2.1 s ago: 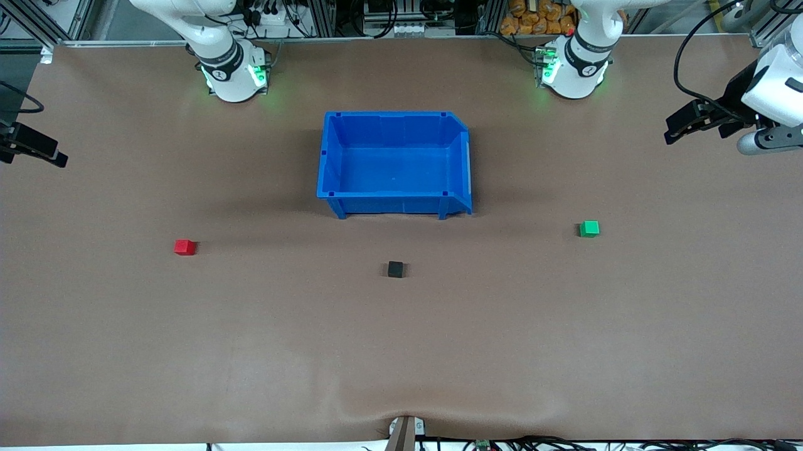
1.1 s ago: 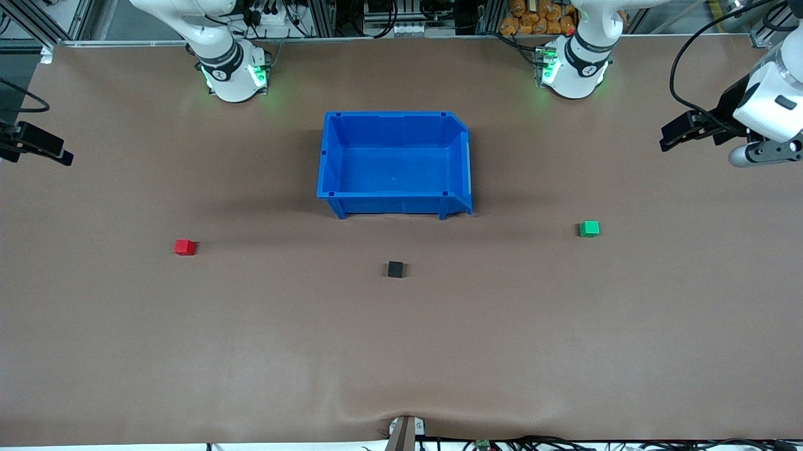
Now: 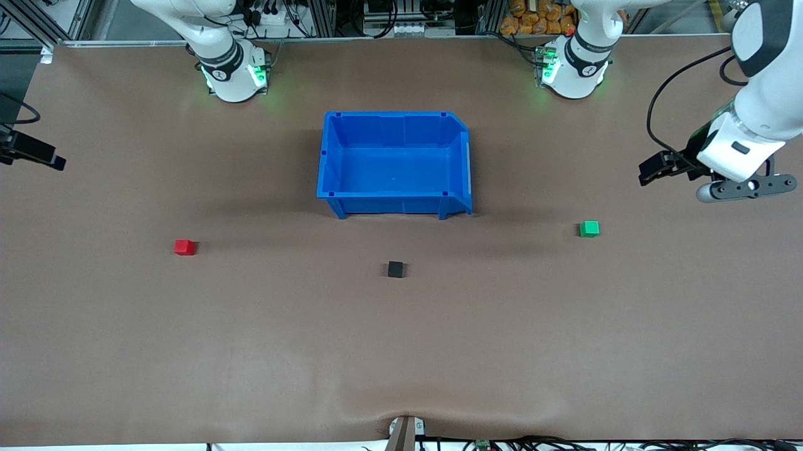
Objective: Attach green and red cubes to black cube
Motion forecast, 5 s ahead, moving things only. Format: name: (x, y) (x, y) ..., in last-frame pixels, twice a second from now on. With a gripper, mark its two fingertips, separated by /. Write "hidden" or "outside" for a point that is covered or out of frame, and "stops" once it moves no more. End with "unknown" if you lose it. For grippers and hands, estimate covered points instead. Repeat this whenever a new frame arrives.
robot's left gripper: (646, 185)/(691, 179) (635, 197)/(679, 192) (622, 212)/(663, 207) (615, 221)/(655, 217) (605, 228)/(643, 225) (595, 231)/(631, 228) (587, 234)/(620, 231) (584, 236)/(614, 233) (583, 235)/(610, 233) (585, 235)/(603, 233) (582, 236)/(595, 234)
robot's right gripper: (14, 160)/(62, 165) outside/(15, 160) outside/(24, 168) outside/(44, 168) (21, 170)/(67, 172) (47, 207)/(89, 202) (60, 230)/(97, 218) (101, 252)/(135, 235) (138, 249)/(169, 238) (152, 250)/(184, 250) (168, 246)/(199, 246)

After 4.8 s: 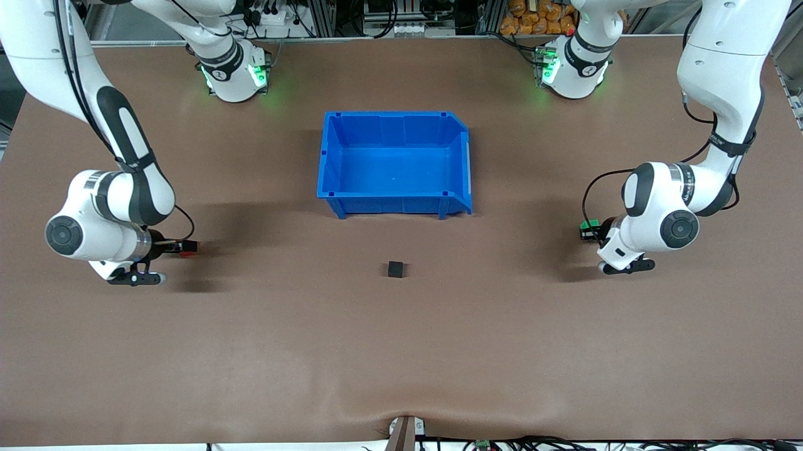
red cube: (184, 248) (184, 248) (184, 248) (176, 258) (164, 277) (185, 289) (246, 289) (304, 289) hidden hidden hidden
green cube: (590, 228) (592, 233) (596, 242) (589, 249) (576, 255) (556, 262) (529, 268) (503, 273) (472, 266) (466, 267) (471, 271)
robot's left gripper: (585, 235)/(598, 234) (588, 240)/(601, 237) (597, 250)/(609, 245) (590, 257)/(601, 249) (577, 263)/(586, 253) (554, 272)/(560, 259) (528, 280)/(532, 267) (505, 280)/(509, 266) (472, 273)/(476, 259) (468, 275)/(470, 260) (473, 279)/(475, 264)
robot's right gripper: (162, 248)/(193, 248) (168, 247)/(199, 246) (175, 248)/(193, 247) (172, 256)/(186, 253) (149, 281)/(162, 271) (173, 305)/(181, 289) (261, 303)/(262, 287) (297, 299)/(301, 283) (346, 288)/(350, 274) (354, 281)/(358, 267) (370, 279)/(374, 266)

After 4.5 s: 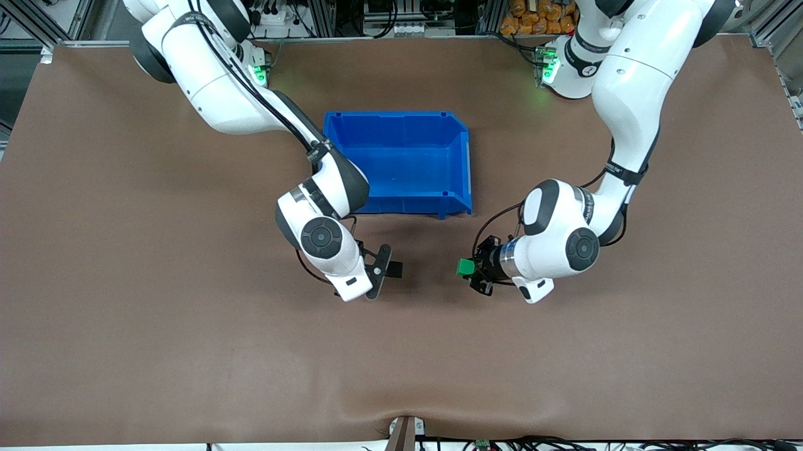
green cube: (465, 267) (471, 271) (476, 275) (479, 278) (471, 277) (464, 276) (442, 276) (424, 272) (420, 272) (414, 273) (411, 271)
robot's left gripper: (467, 274)/(470, 260) (473, 279)/(475, 264) (479, 283)/(481, 269) (482, 286)/(484, 271) (482, 286)/(484, 271) (472, 284)/(474, 269) (441, 282)/(442, 268) (425, 278)/(427, 264) (423, 277)/(424, 263) (417, 279)/(418, 265) (414, 278)/(415, 264)
robot's right gripper: (353, 281)/(358, 267) (370, 279)/(374, 266) (374, 277)/(377, 264) (378, 277)/(382, 263) (378, 287)/(387, 256) (338, 289)/(357, 256) (217, 303)/(253, 276) (94, 252)/(141, 231) (15, 188)/(68, 178) (39, 161)/(87, 163) (39, 157)/(84, 160)

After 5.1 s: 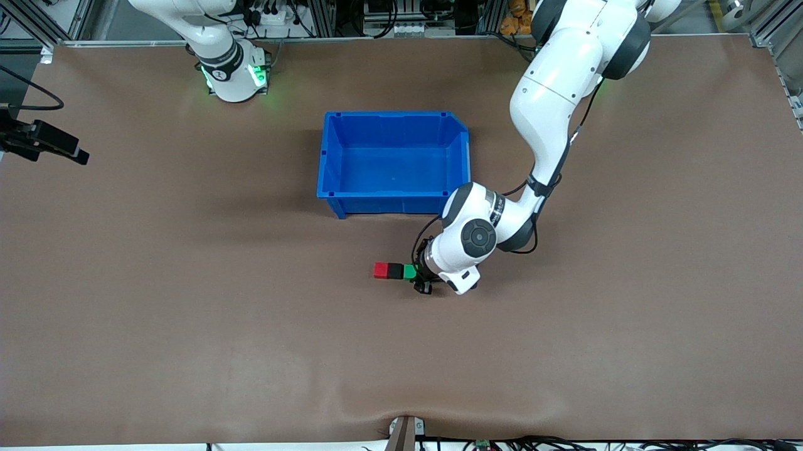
robot's left gripper: (414, 277)/(414, 263) (413, 276)/(413, 263) (412, 282)/(414, 260) (434, 293)/(439, 257) (497, 293)/(504, 251) (529, 286)/(541, 246) (548, 280)/(566, 241) (577, 249)/(602, 212) (607, 214)/(641, 183) (638, 191)/(678, 166) (674, 164)/(720, 148)
robot's right gripper: (40, 157)/(85, 160) (41, 156)/(87, 159) (40, 156)/(85, 159) (39, 156)/(85, 159) (41, 157)/(86, 160) (42, 155)/(87, 158) (53, 153)/(100, 154) (62, 153)/(109, 153) stops

